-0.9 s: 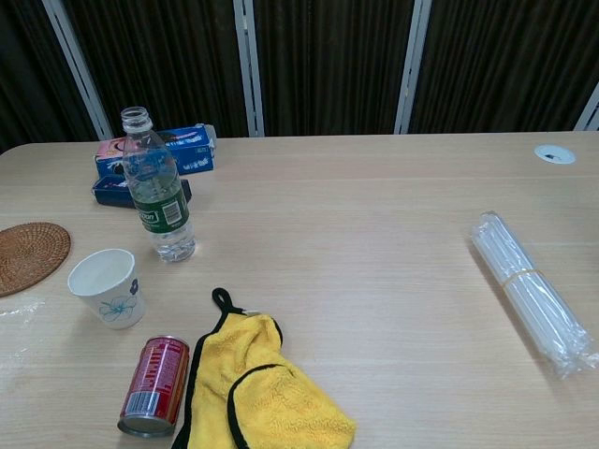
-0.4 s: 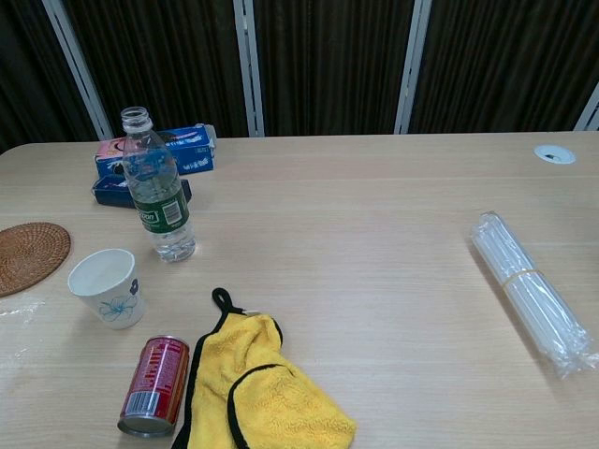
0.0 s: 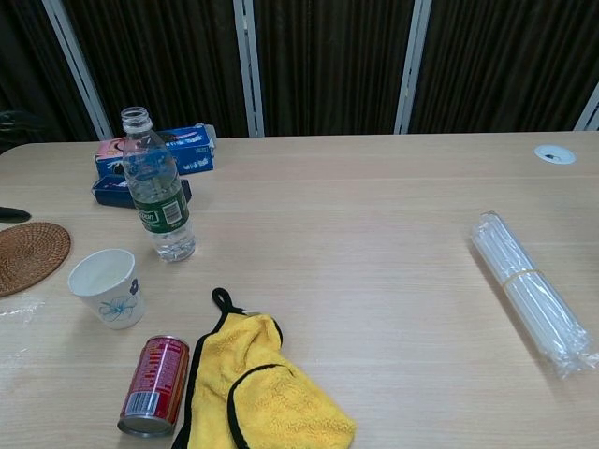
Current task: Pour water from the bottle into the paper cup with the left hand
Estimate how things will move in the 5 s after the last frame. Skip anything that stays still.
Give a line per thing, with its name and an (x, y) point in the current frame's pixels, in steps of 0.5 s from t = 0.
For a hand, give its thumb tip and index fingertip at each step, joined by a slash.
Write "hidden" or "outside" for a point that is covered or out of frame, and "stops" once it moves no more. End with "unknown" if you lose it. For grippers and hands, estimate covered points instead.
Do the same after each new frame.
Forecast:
clear water bottle with green label: (157, 189) (157, 189) (157, 189) (161, 188) (161, 169) (74, 117) (0, 178) (7, 206) (22, 218) (17, 214) (14, 209)
left robot hand: (29, 216)/(42, 123) (134, 210)/(142, 137) (174, 222)/(174, 159) (183, 209)/(183, 166) (187, 189)/(182, 150) (101, 146)/(99, 99) (0, 220)/(13, 168) (15, 239)/(34, 180) (39, 246)/(67, 195) (28, 242)/(62, 192) (20, 239)/(64, 192)

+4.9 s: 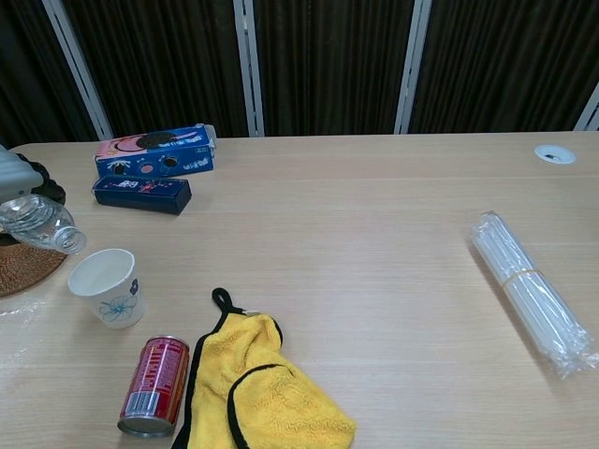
clear water bottle with green label: (14, 210) (14, 205) (17, 202) (23, 201) (36, 189) (89, 157) (161, 150) (208, 187) (210, 193) stops
left robot hand: (21, 239)/(64, 193) (16, 235)/(66, 191) (17, 231)/(69, 189) (23, 231)/(72, 187) (48, 220)/(74, 171) (113, 185)/(117, 138) (189, 173)/(185, 132) (232, 205)/(229, 168) (234, 215)/(226, 171) (215, 213)/(213, 156) (134, 194)/(142, 106)

